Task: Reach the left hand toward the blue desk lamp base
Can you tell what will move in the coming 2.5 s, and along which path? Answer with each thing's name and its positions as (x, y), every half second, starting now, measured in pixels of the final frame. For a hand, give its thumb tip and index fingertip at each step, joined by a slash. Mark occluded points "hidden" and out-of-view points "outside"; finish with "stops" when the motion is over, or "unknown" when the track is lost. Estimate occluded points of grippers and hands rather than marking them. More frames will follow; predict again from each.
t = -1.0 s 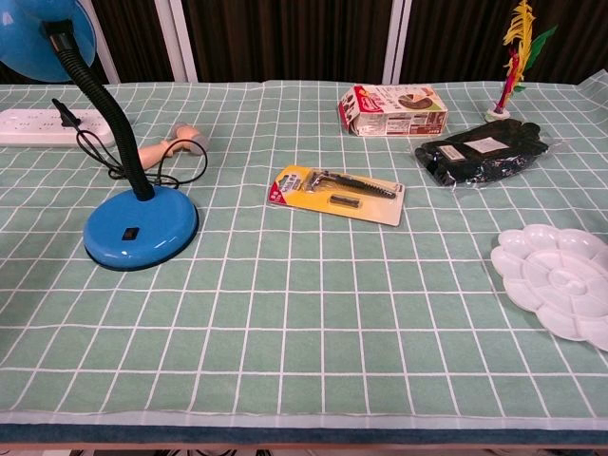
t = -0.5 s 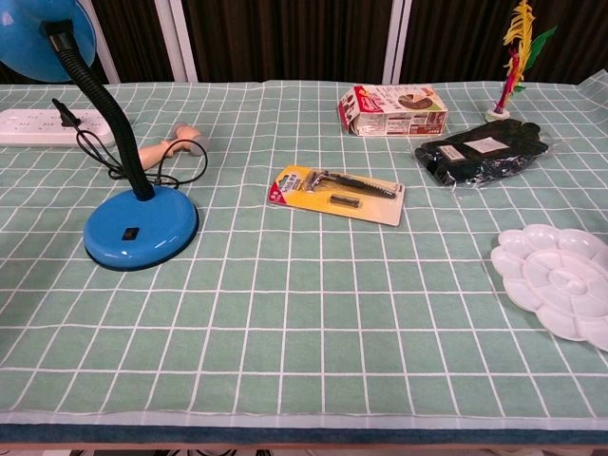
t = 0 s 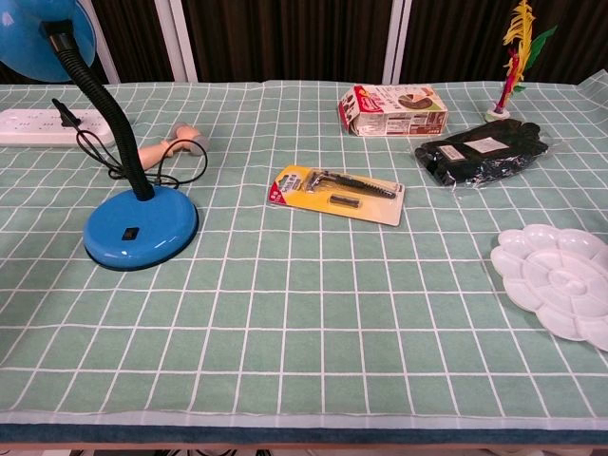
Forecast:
left robot hand: outside outside (32, 235)/(91, 212) (72, 249)/(123, 229) (80, 254)/(131, 237) (39, 207)/(82, 189)

